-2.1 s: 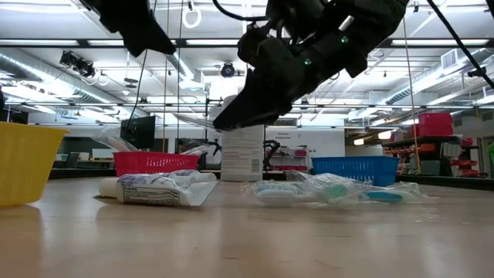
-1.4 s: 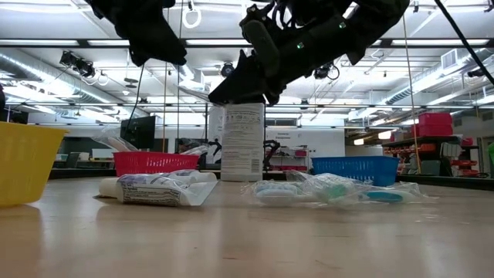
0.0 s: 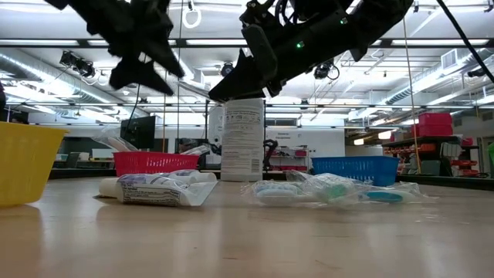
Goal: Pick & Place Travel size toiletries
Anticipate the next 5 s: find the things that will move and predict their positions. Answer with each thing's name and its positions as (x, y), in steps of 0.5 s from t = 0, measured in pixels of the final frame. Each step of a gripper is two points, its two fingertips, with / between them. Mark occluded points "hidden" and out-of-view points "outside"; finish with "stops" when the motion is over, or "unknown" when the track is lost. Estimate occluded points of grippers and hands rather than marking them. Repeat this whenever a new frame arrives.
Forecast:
small clear plastic packet: (199, 92) (197, 83) (194, 73) (193, 69) (193, 68) (194, 69) (188, 78) (190, 76) (195, 71) (199, 66) (204, 62)
robot's left gripper: (173, 93)/(182, 76) (185, 83)/(196, 62) (190, 75)/(201, 51) (192, 70)/(198, 53) (193, 65)/(195, 60) (193, 64)/(194, 62) (188, 71)/(189, 69) (180, 87)/(181, 86) (186, 81)/(187, 80) (198, 60)/(199, 58) (202, 54)/(202, 51)
robot's right gripper: (213, 95)/(215, 96) (211, 90)/(213, 92) (206, 75)/(209, 77) (207, 76)/(210, 78) (207, 76)/(210, 78) (207, 77)/(210, 78) (205, 58)/(215, 65) (219, 40)/(226, 48) (224, 53)/(228, 58) (221, 53)/(230, 65) (218, 51)/(226, 65)

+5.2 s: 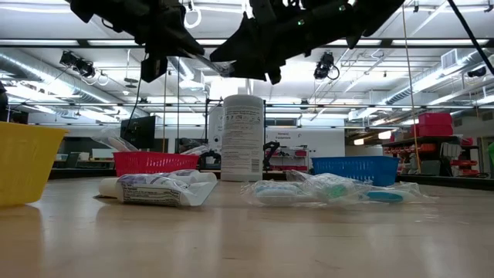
small clear plastic packet: (205, 60) (207, 61) (209, 61) (208, 61) (208, 61) (218, 71) (242, 73) (274, 93) (312, 129) (345, 148) (361, 157)
robot's left gripper: (202, 55)/(203, 53) (206, 57)/(206, 56) (207, 56)/(207, 53) (207, 56)/(208, 50) (204, 60)/(208, 40) (192, 41)/(194, 21) (192, 28)/(192, 23) (193, 27)/(193, 25) (193, 28)/(193, 25) (194, 30)/(194, 28) (194, 31)/(194, 30)
robot's right gripper: (213, 57)/(221, 71) (214, 58)/(219, 68) (215, 60)/(217, 65) (215, 62)/(217, 65) (216, 63)/(217, 66) (223, 75)/(224, 77) (249, 71)/(250, 73) (277, 95)/(278, 96) (322, 129)/(323, 129) (358, 150)/(359, 150) (354, 156)/(360, 153)

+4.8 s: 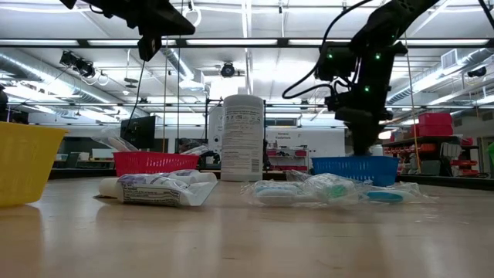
robot's right gripper: (358, 156)/(361, 155) (347, 152)/(354, 149) (317, 121)/(324, 122) (311, 107)/(318, 115) (319, 118)/(331, 131) (322, 97)/(311, 112) (344, 125)/(323, 132) (330, 110)/(301, 121) (304, 72)/(277, 86) (334, 136)/(289, 142) (376, 185)/(308, 177)

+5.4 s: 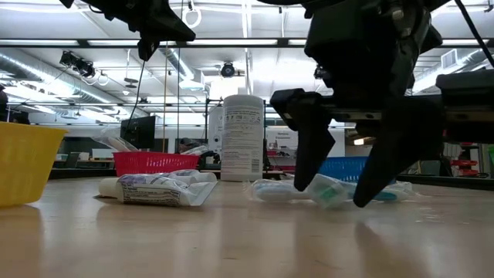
wrapped green toothbrush: (319, 189) (317, 188) (317, 188) (316, 188) (316, 189) (309, 181) (288, 159) (268, 137) (256, 118) (250, 108) (252, 75)
robot's right gripper: (354, 200)/(300, 187) (351, 190)/(298, 175) (368, 184)/(311, 168) (348, 188)/(306, 172) (340, 202)/(302, 187) (327, 198)/(310, 191) (310, 185)/(297, 179) (261, 137)/(251, 130) (240, 110)/(233, 104) (232, 108)/(228, 103) (218, 30)/(218, 26)

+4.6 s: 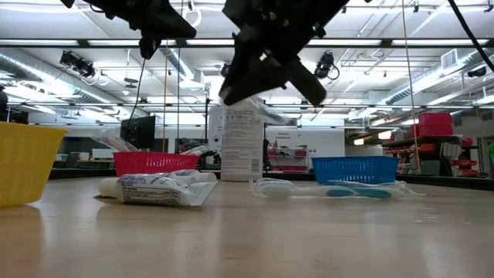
wrapped green toothbrush: (249, 107) (253, 67) (257, 27) (246, 5) (233, 2) (224, 1) (220, 1) (216, 1) stops
robot's left gripper: (195, 35)/(196, 33) (197, 32)/(197, 30) (199, 27)/(199, 26) (200, 24)/(200, 23) outside outside outside outside outside stops
robot's right gripper: (228, 101)/(224, 95) (220, 11)/(221, 7) outside outside outside outside outside outside outside outside outside

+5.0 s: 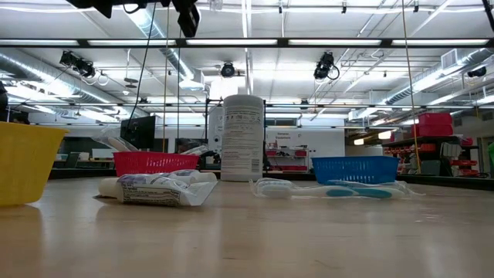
wrapped green toothbrush: (216, 0) (214, 0) hidden (198, 12) (186, 45) (170, 75) (154, 92) (153, 111) (158, 123) (163, 135) (165, 147)
robot's left gripper: outside outside outside (205, 6)/(205, 3) (191, 52)/(191, 50) (162, 89)/(164, 88) (149, 100)/(151, 99) (151, 115)/(154, 114) (156, 127)/(159, 126) (158, 145)/(160, 145) (158, 147)/(162, 147)

